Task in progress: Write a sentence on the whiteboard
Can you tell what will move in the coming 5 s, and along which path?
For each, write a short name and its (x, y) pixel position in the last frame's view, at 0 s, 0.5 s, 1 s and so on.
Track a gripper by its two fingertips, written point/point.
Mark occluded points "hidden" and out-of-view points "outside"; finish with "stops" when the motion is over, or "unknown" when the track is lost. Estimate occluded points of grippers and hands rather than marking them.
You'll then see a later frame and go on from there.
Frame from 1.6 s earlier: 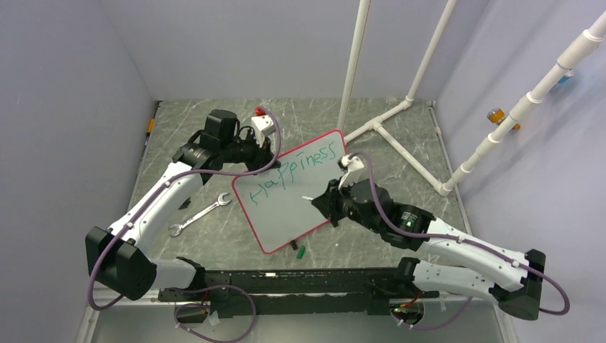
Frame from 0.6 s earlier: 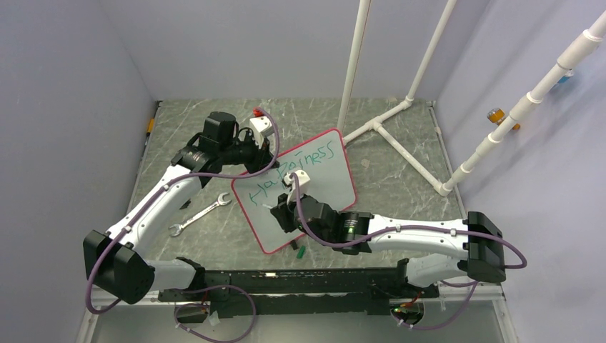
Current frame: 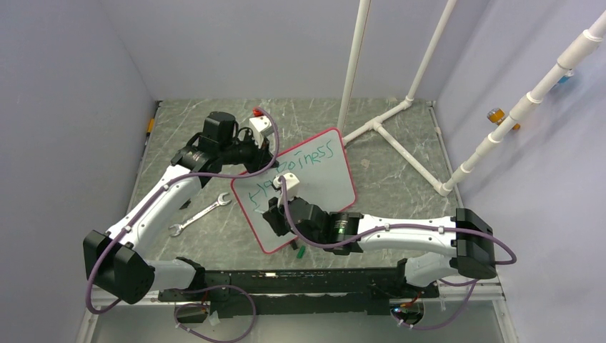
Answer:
robot's right gripper: (265, 213)/(267, 212) (265, 216)/(267, 214) (272, 216)/(275, 214) (269, 208)/(272, 206) (271, 212)/(274, 210) (270, 222)/(272, 221) (262, 223)/(265, 221) (266, 215)/(269, 214) (276, 208)/(279, 207) (274, 203)/(277, 202) (273, 203)/(276, 202)

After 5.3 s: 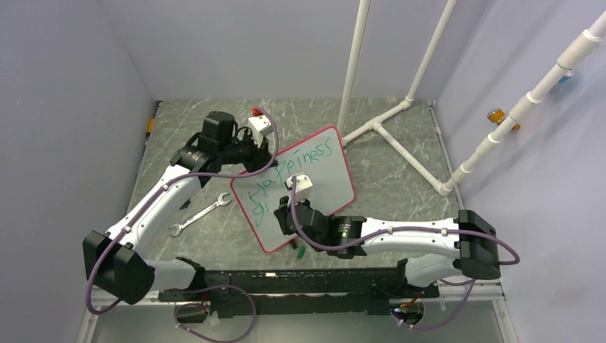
white marker with green ink: (276, 213) (276, 213) (275, 210) (276, 206) (282, 203) (287, 201) (286, 198) (285, 197) (283, 200) (283, 206) (288, 204)
robot's right gripper: (276, 210)/(279, 209) (276, 210)/(279, 209) (273, 207)/(275, 206) (275, 204)/(278, 203) (283, 199)/(286, 198) (288, 196)/(291, 195) (286, 193)/(289, 192) (285, 193)/(288, 192) (282, 196)/(285, 195) (282, 203)/(285, 203) (288, 202)/(291, 202)

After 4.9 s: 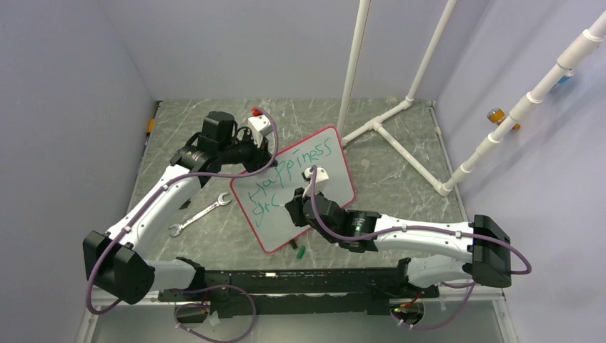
white marker with green ink: (288, 206) (285, 196) (284, 196) (288, 195) (292, 194) (293, 195) (294, 197) (295, 192) stops
robot's right gripper: (288, 203)/(290, 202) (285, 193)/(288, 192) (280, 192)/(283, 191) (291, 194)/(294, 193) (291, 191)/(294, 191) (291, 192)/(294, 191) (294, 195)/(296, 194) (295, 190)/(297, 189) (295, 188)/(297, 187) (300, 194)/(302, 194) (296, 183)/(299, 183)

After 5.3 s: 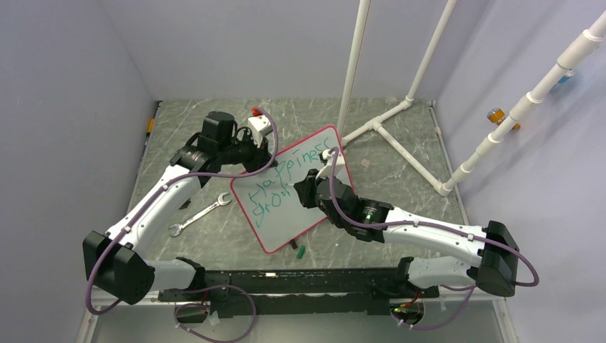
white marker with green ink: (296, 186) (301, 187) (306, 188) (309, 186) (307, 180) (305, 180) (307, 184) (311, 190) (314, 196) (307, 199) (299, 203)
robot's right gripper: (297, 184)/(299, 183) (298, 190)/(301, 190) (302, 191)/(305, 191) (307, 183)/(310, 183) (306, 177)/(309, 177) (304, 177)/(307, 176) (305, 180)/(308, 180) (303, 185)/(306, 184) (314, 193)/(316, 193) (308, 196)/(311, 196) (298, 200)/(300, 199)

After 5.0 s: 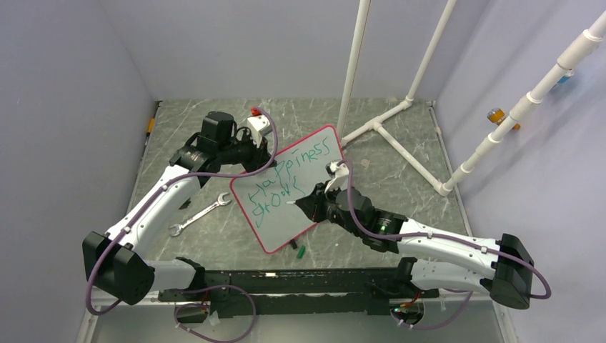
white marker with green ink: (298, 203) (289, 217) (284, 222) (284, 224) (287, 234) (287, 230) (288, 222) (289, 221) (291, 225) (293, 224) (294, 218)
robot's right gripper: (297, 201)/(300, 200) (287, 219)/(290, 218) (282, 220)/(284, 219) (282, 222)/(285, 221) (285, 231)/(288, 230) (285, 228)/(288, 227) (282, 218)/(284, 217) (288, 215)/(291, 214) (290, 223)/(292, 222) (292, 225)/(295, 224) (293, 215)/(295, 215)

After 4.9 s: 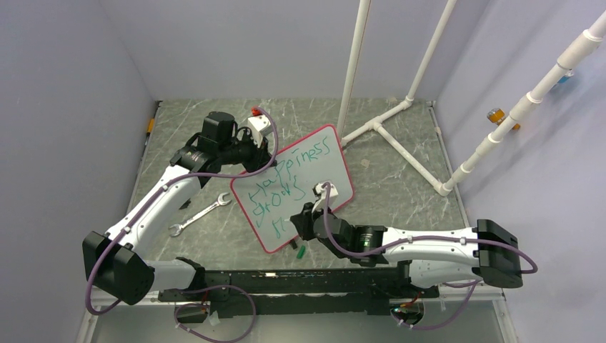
white marker with green ink: (294, 219) (295, 216) (296, 215) (294, 216) (294, 218) (297, 214) (295, 212) (295, 222) (305, 216) (306, 210) (302, 210)
robot's right gripper: (292, 216)/(295, 215) (292, 213)/(295, 213) (295, 210)/(298, 210) (292, 213)/(294, 212) (291, 215)/(293, 214) (299, 212)/(301, 211) (292, 207)/(295, 206) (294, 219)/(297, 218) (307, 214)/(310, 213) (303, 206)/(306, 206) (301, 205)/(304, 204)

